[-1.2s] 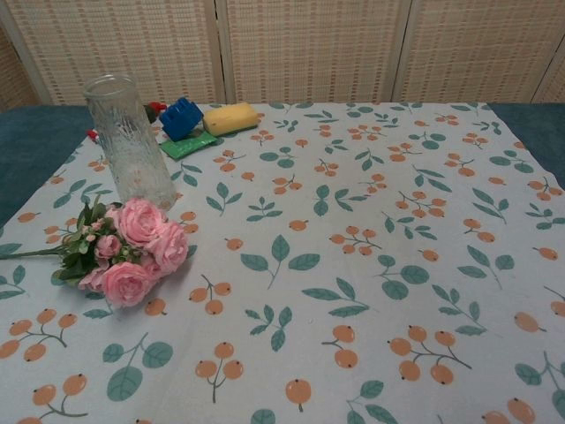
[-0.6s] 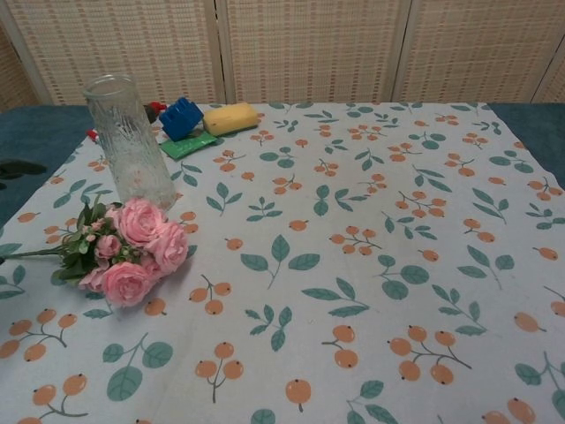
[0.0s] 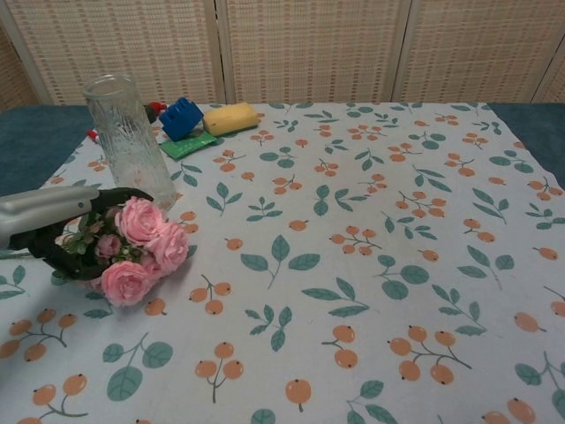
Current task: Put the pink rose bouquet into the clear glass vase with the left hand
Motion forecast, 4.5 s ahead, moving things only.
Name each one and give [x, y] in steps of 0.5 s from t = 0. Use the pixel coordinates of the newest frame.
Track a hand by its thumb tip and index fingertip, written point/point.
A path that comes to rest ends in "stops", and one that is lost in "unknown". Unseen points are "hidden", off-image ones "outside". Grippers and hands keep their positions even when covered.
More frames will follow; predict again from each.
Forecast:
pink rose bouquet: [118, 252] [118, 266] [102, 196] [56, 87] [71, 31] [101, 22] [109, 23] [125, 37] [123, 40] [99, 44]
left five-fingered robot hand: [103, 269]/[152, 199] [118, 281]/[166, 226] [99, 213]/[129, 165] outside outside outside outside [125, 32]/[133, 11] [122, 50]/[117, 12] [62, 73]/[48, 10]

